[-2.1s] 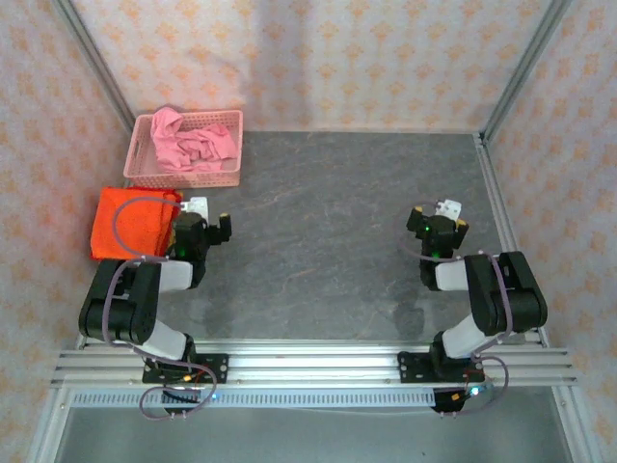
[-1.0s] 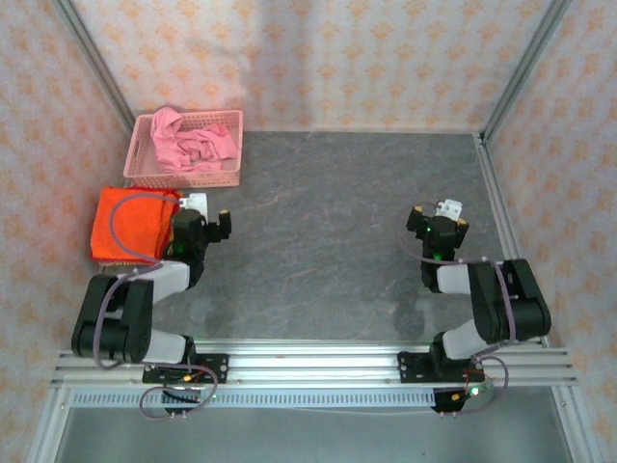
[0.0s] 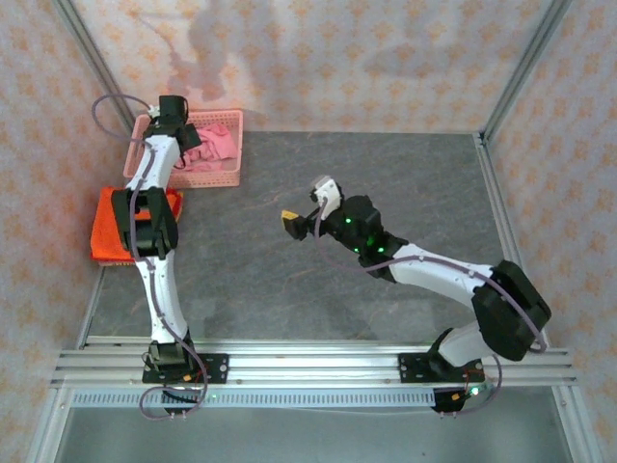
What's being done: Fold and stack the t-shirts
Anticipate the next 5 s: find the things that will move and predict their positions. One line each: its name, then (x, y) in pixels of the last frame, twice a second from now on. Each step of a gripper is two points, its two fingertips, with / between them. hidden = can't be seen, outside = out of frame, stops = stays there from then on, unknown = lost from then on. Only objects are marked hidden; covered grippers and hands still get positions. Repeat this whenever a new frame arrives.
pink t-shirt: (189, 145) (190, 145) (191, 146) (207, 158) (233, 176) (259, 195) (268, 206) (266, 212) stops
robot's left gripper: (155, 149)/(185, 138) (158, 162)/(183, 149) (174, 159)/(175, 159) (167, 102)/(167, 102) (221, 70)/(221, 70) (265, 147)/(265, 147) (220, 170)/(255, 158) (232, 215)/(265, 207) (272, 224)/(281, 224) (267, 211)/(267, 211) (251, 203)/(251, 203)
robot's right gripper: (286, 211)/(314, 189) (260, 213)/(285, 189) (260, 212)/(286, 190) (263, 215)/(288, 194) (272, 216)/(299, 196) (309, 211)/(339, 200) (311, 209)/(343, 206) (302, 218)/(327, 220) (317, 219)/(342, 225) (314, 216)/(337, 220) (283, 240)/(300, 236)

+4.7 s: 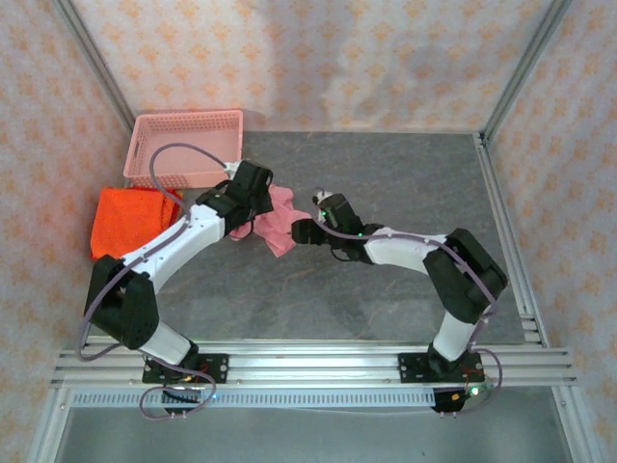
pink t-shirt: (268, 217) (265, 216) (265, 210) (296, 195) (322, 185) (330, 184) (335, 185) (339, 178) (344, 137) (345, 126) (340, 161)
robot's left gripper: (256, 199)/(256, 198) (246, 201)/(246, 201) (235, 198)/(235, 198) (207, 153)/(207, 152) (204, 146)/(204, 146) (208, 75)/(208, 75) (191, 96)/(191, 96) (217, 126)/(217, 126) (239, 78)/(239, 78) (219, 136)/(227, 130) (207, 203)/(236, 184)
robot's right gripper: (296, 228)/(316, 227) (281, 239)/(294, 236) (295, 234)/(296, 234) (380, 172)/(380, 172) (404, 169)/(404, 169) (407, 112)/(407, 112) (433, 114)/(433, 114) (426, 127)/(426, 127) (428, 70)/(429, 70) (429, 135)/(429, 135) (375, 210)/(399, 211)

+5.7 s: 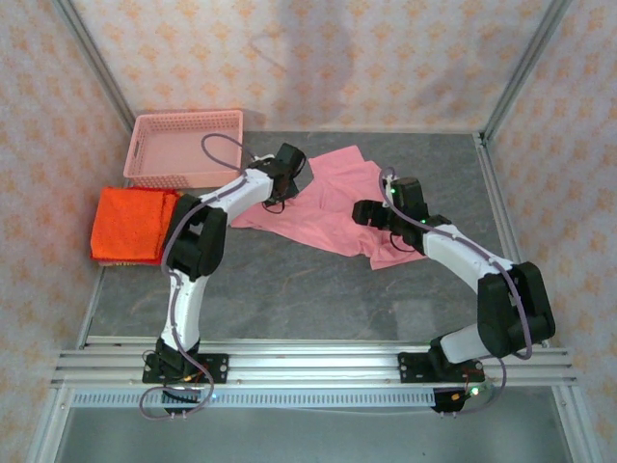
pink t-shirt: (334, 209) (334, 209) (334, 209) (332, 210) (326, 213) (320, 216) (316, 218) stops
robot's left gripper: (271, 196)/(283, 190) (276, 194)/(284, 191) (277, 197)/(282, 194) (277, 201)/(277, 201) (248, 199)/(248, 199) (215, 249)/(215, 249) (207, 287)/(207, 287) (198, 289)/(207, 281) (193, 244)/(217, 229) (232, 217)/(243, 210) (233, 208)/(244, 202)
robot's right gripper: (357, 210)/(380, 213) (360, 209)/(383, 212) (361, 208)/(384, 212) (362, 208)/(385, 211) (357, 176)/(376, 180) (355, 169)/(367, 172) (382, 162)/(391, 166) (378, 166)/(395, 175) (380, 200)/(399, 207) (364, 257)/(375, 260) (367, 273)/(367, 273)

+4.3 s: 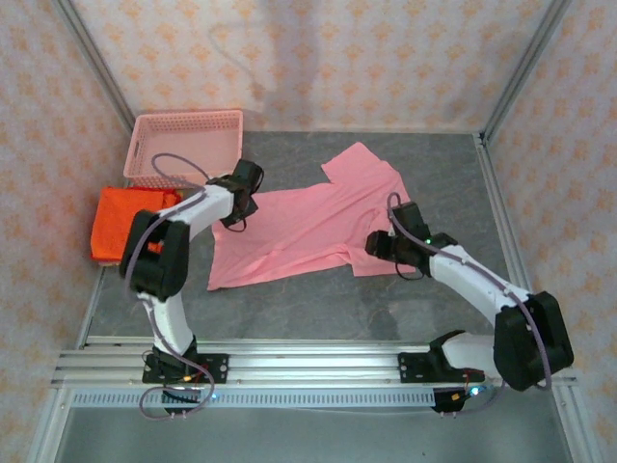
pink t-shirt: (314, 222) (314, 222) (315, 225) (317, 225) (317, 225) (317, 225) (317, 225) (323, 229) (325, 231) (325, 231) (338, 228)
robot's left gripper: (227, 216)/(240, 209) (233, 208)/(243, 202) (233, 209)/(243, 202) (234, 201)/(244, 194) (234, 197)/(244, 189) (233, 196)/(243, 189) (233, 196)/(243, 189) (233, 196)/(242, 188) (233, 195)/(243, 187) (233, 195)/(243, 187) (238, 194)/(247, 187)
robot's right gripper: (371, 244)/(384, 248) (366, 270)/(369, 271) (368, 297)/(368, 297) (363, 284)/(367, 285) (381, 208)/(390, 212) (394, 232)/(406, 237) (397, 267)/(403, 269) (410, 291)/(411, 291) (404, 258)/(420, 268) (383, 180)/(386, 181) (395, 178)/(396, 179)

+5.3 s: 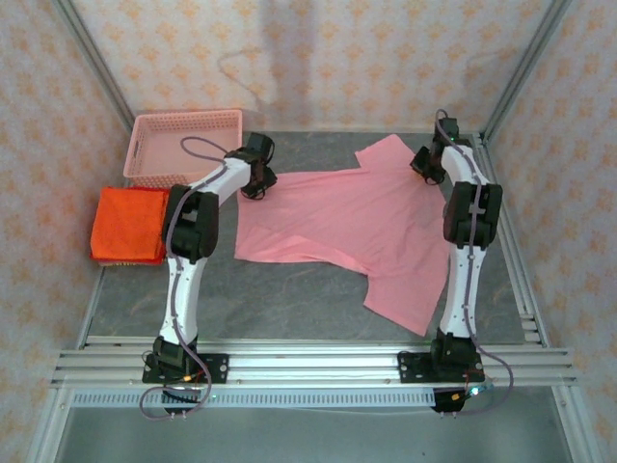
pink t-shirt: (358, 224) (361, 220) (358, 222) (358, 222) (358, 222) (358, 222) (353, 224) (346, 228) stops
robot's left gripper: (256, 191)/(266, 184) (253, 186)/(275, 171) (244, 204)/(269, 191) (252, 232)/(266, 225) (257, 232)/(261, 230) (257, 231)/(257, 231) (242, 245)/(242, 245) (224, 287)/(225, 287) (220, 268)/(249, 250) (243, 218)/(262, 208) (249, 200)/(267, 193)
robot's right gripper: (417, 172)/(418, 173) (412, 172)/(422, 180) (394, 192)/(409, 200) (381, 211)/(397, 218) (381, 212)/(397, 218) (381, 213)/(396, 219) (380, 212)/(395, 219) (378, 209)/(393, 216) (385, 210)/(401, 217) (401, 209)/(413, 216) (394, 185)/(399, 188)

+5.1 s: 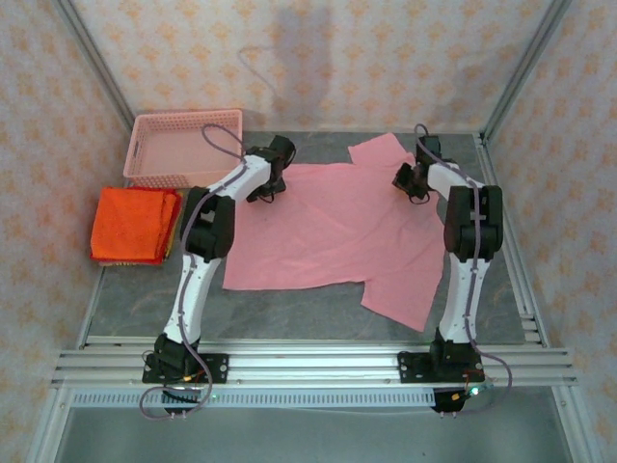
robot's left gripper: (251, 196)/(270, 190) (253, 194)/(276, 187) (247, 191)/(277, 181) (225, 233)/(257, 218) (218, 278)/(235, 261) (228, 279)/(237, 268) (229, 281)/(237, 273) (232, 279)/(232, 279) stops
robot's right gripper: (398, 185)/(403, 188) (410, 183)/(416, 189) (414, 174)/(439, 193) (442, 197)/(470, 219) (401, 227)/(430, 242) (392, 233)/(422, 247) (393, 233)/(421, 247) (394, 236)/(422, 250) (405, 273)/(431, 290) (406, 308)/(425, 321) (407, 320)/(423, 330)

